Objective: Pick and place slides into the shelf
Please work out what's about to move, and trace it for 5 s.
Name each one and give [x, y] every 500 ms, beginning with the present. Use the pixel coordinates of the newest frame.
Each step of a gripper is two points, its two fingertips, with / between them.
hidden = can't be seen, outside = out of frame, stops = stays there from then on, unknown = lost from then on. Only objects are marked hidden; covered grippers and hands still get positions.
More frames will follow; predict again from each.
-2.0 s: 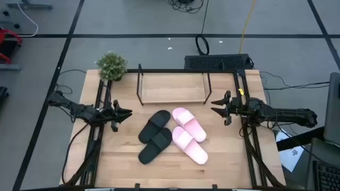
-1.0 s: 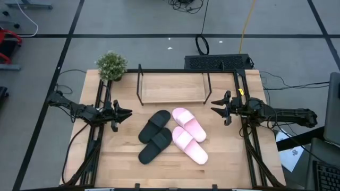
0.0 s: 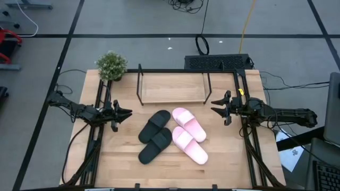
robot's left gripper: [132, 112]/[132, 115] [132, 112]/[132, 115] [130, 109]/[129, 111] [116, 99]/[114, 100] [117, 100]/[114, 102] [135, 114]/[135, 117] [142, 130]/[142, 133] [146, 125]/[146, 129] [152, 125]/[152, 128] [154, 127]/[154, 130] [155, 128]/[154, 131]
robot's right gripper: [211, 107]/[211, 102] [223, 94]/[221, 91] [236, 89]/[234, 85] [240, 93]/[236, 86] [209, 101]/[206, 93] [200, 93]/[200, 85] [201, 80]/[204, 72] stops

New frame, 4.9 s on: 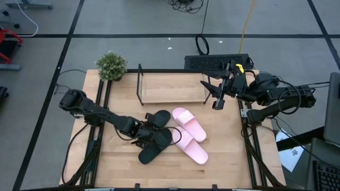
black slide sandal: [155, 126] [155, 126] [155, 126] [155, 126] [155, 126] [155, 126] [155, 126] [156, 121] [159, 104] [159, 88] [155, 87]
robot's left gripper: [155, 129]/[154, 132] [156, 125]/[155, 128] [156, 124]/[156, 127] [157, 121]/[156, 128] [157, 119]/[156, 127] [157, 120]/[155, 127] [158, 121]/[157, 125] [158, 120]/[158, 120] [160, 93]/[160, 94] [154, 78]/[154, 78] [154, 77]/[154, 77]
robot's right gripper: [201, 80]/[203, 73] [201, 79]/[203, 72] [201, 78]/[203, 71] [201, 78]/[203, 71] [201, 78]/[203, 71] [200, 79]/[203, 71] [200, 79]/[203, 72] [201, 76]/[204, 69] [202, 74]/[205, 67] [213, 57]/[218, 52] [212, 57]/[218, 51]

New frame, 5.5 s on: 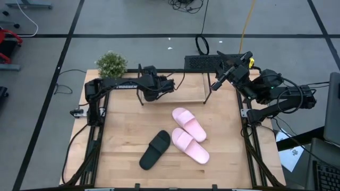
robot's left gripper: [151, 77]/[151, 77] [148, 78]/[148, 78] [149, 81]/[149, 81] [149, 81]/[149, 81] [149, 81]/[149, 81] [149, 82]/[149, 84] [148, 81]/[148, 85] [148, 80]/[149, 86] [149, 96]/[151, 103] [153, 140]/[151, 146] [156, 144]/[154, 149]

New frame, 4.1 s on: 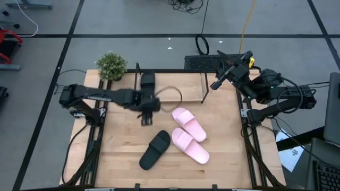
black slide sandal: [155, 150] [156, 149] [157, 147] [157, 147] [157, 146] [153, 144] [166, 98] [169, 85] [166, 86] [163, 88] [162, 88]
robot's left gripper: [151, 105]/[151, 112] [154, 143]/[152, 149] [157, 143]/[155, 148] [158, 139]/[156, 144] [159, 137]/[157, 141] [154, 133]/[154, 133] [160, 88]/[160, 88] [165, 76]/[165, 76] [162, 78]/[162, 78] [160, 78]/[160, 78] [159, 80]/[159, 80]

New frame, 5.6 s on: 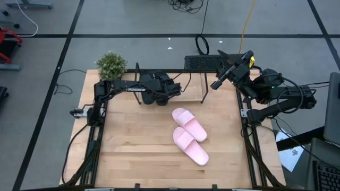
robot's left gripper: [159, 80]/[159, 80] [159, 81]/[159, 81] [157, 83]/[157, 83] [157, 80]/[157, 80] [156, 80]/[156, 80] [154, 81]/[154, 82] [154, 81]/[155, 84] [155, 79]/[156, 85] [156, 79]/[157, 84] [141, 91]/[145, 98] [140, 101]/[144, 108]
robot's right gripper: [212, 56]/[218, 50] [212, 56]/[218, 50] [212, 56]/[218, 51] [212, 56]/[217, 51] [212, 56]/[217, 51] [211, 56]/[217, 51] [211, 57]/[217, 51] [211, 57]/[217, 51] [211, 57]/[217, 51] [196, 97]/[197, 91] [192, 131]/[190, 125]

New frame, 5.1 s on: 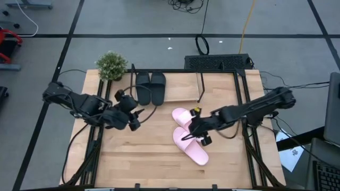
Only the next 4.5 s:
pink slide sandal: [189, 125] [189, 125] [189, 125] [189, 125] [189, 125] [189, 124] [185, 122] [184, 105] [187, 91] [190, 85]
robot's right gripper: [191, 132]/[189, 127] [189, 126]/[187, 121] [187, 125]/[186, 120] [190, 123]/[189, 119] [190, 119]/[189, 117] [188, 116]/[188, 116] [183, 114]/[183, 114] [186, 94]/[186, 94] [192, 79]/[192, 79] [195, 77]/[195, 77]

